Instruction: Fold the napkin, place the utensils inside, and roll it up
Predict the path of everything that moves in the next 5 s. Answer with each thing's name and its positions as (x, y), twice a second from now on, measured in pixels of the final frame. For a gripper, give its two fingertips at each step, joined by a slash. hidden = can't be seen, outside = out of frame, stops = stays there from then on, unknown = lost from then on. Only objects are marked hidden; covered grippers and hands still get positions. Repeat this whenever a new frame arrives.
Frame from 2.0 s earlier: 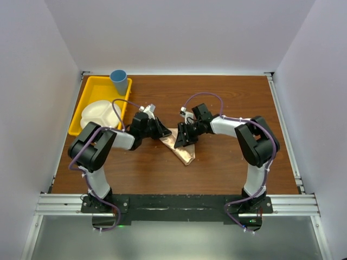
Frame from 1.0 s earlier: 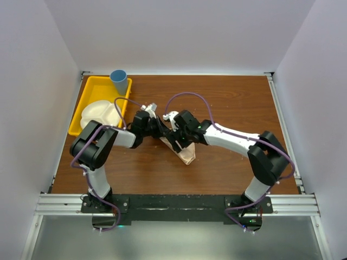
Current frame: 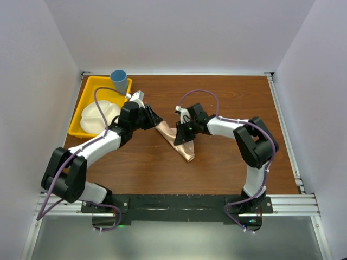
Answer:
robot's left gripper: (158, 121)/(162, 120) (168, 133)/(171, 132) (169, 136)/(171, 135) (169, 136)/(171, 135) (169, 136)/(171, 135) (168, 134)/(170, 133) (156, 129)/(159, 128) (154, 128)/(157, 127) (168, 130)/(170, 129) (172, 131)/(174, 130) (172, 130)/(174, 129)
robot's right gripper: (175, 145)/(176, 144) (175, 146)/(176, 146) (178, 145)/(184, 144) (190, 154)/(194, 152) (181, 145)/(190, 138) (175, 149)/(183, 139) (174, 143)/(181, 136) (176, 140)/(178, 139) (176, 143)/(177, 143) (178, 142)/(181, 144) (187, 142)/(194, 142)

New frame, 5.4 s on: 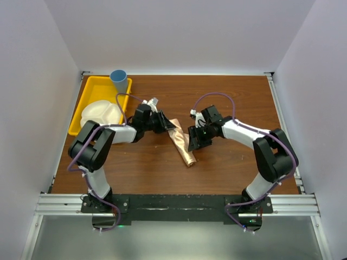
shiny peach napkin: (182, 142) (181, 142) (183, 143) (183, 143) (183, 143) (183, 143) (184, 139) (186, 142) (190, 143) (193, 141) (194, 140)
robot's left gripper: (172, 127)/(175, 126) (176, 121)/(178, 120) (175, 121)/(178, 120) (159, 110)/(164, 108) (148, 121)/(154, 119) (148, 123)/(154, 121) (157, 122)/(162, 120) (176, 123)/(179, 122) (185, 125)/(188, 124) stops
robot's right gripper: (188, 150)/(195, 148) (186, 151)/(193, 148) (193, 153)/(201, 150) (175, 143)/(187, 135) (174, 147)/(185, 138) (177, 145)/(185, 139) (180, 142)/(182, 140) (183, 142)/(184, 143) (186, 141)/(188, 142) (194, 140)/(202, 139) (203, 147)/(210, 145)

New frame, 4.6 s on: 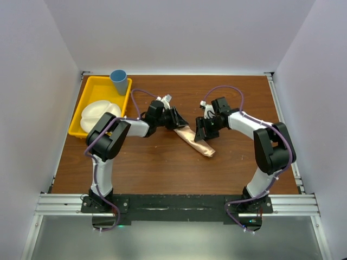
shiny peach napkin: (194, 141) (194, 140) (194, 140) (194, 140) (192, 140) (189, 141) (186, 142) (190, 145) (193, 145) stops
robot's left gripper: (185, 125)/(187, 123) (184, 123)/(187, 122) (179, 109)/(184, 108) (156, 115)/(160, 112) (154, 119)/(159, 117) (161, 118)/(165, 116) (181, 120)/(184, 119) (188, 127)/(191, 125) (189, 125)/(192, 124) (191, 123)/(194, 122) (192, 122)/(195, 121)
robot's right gripper: (195, 140)/(203, 140) (203, 148)/(210, 147) (191, 142)/(203, 135) (186, 146)/(195, 134) (191, 136)/(194, 133) (185, 136)/(186, 135) (183, 139)/(184, 139) (189, 141)/(190, 141) (192, 140)/(195, 141) (192, 142)/(199, 142) (191, 141)/(200, 140)

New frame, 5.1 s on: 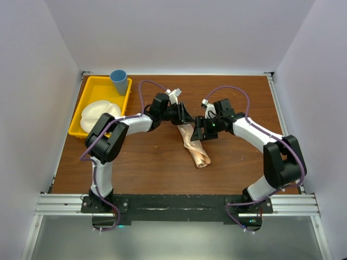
robot's left gripper: (192, 122)/(195, 121) (191, 122)/(194, 122) (190, 123)/(193, 123) (190, 123)/(193, 123) (188, 133)/(190, 133) (185, 139)/(186, 139) (183, 145)/(183, 145) (183, 146)/(184, 146) (183, 146)/(184, 146) (180, 145)/(180, 145) (174, 136)/(174, 136)
robot's right gripper: (191, 140)/(200, 140) (194, 146)/(205, 145) (196, 152)/(206, 151) (191, 151)/(199, 151) (190, 151)/(198, 152) (190, 140)/(204, 138) (191, 136)/(205, 135) (186, 139)/(200, 136) (184, 140)/(194, 138) (183, 140)/(189, 139) (186, 138)/(187, 138)

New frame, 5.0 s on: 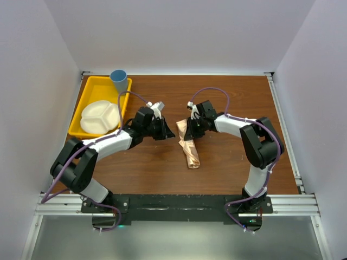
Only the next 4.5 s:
shiny peach napkin: (188, 144) (198, 127) (210, 108) (211, 103) stops
robot's left gripper: (174, 136)/(174, 136) (174, 136)/(174, 136) (180, 134)/(180, 134) (197, 111)/(198, 111) (206, 104)/(206, 104) (215, 105)/(215, 105) (215, 109)/(215, 109) (215, 108)/(215, 108) (213, 111)/(213, 111) (212, 92)/(214, 92)
robot's right gripper: (186, 139)/(187, 139) (207, 117)/(208, 117) (216, 102)/(217, 103) (212, 95)/(217, 101) (219, 96)/(229, 104) (221, 84)/(228, 88) (210, 94)/(211, 95) (211, 94)/(212, 95) (211, 94)/(212, 94) (210, 79)/(214, 82)

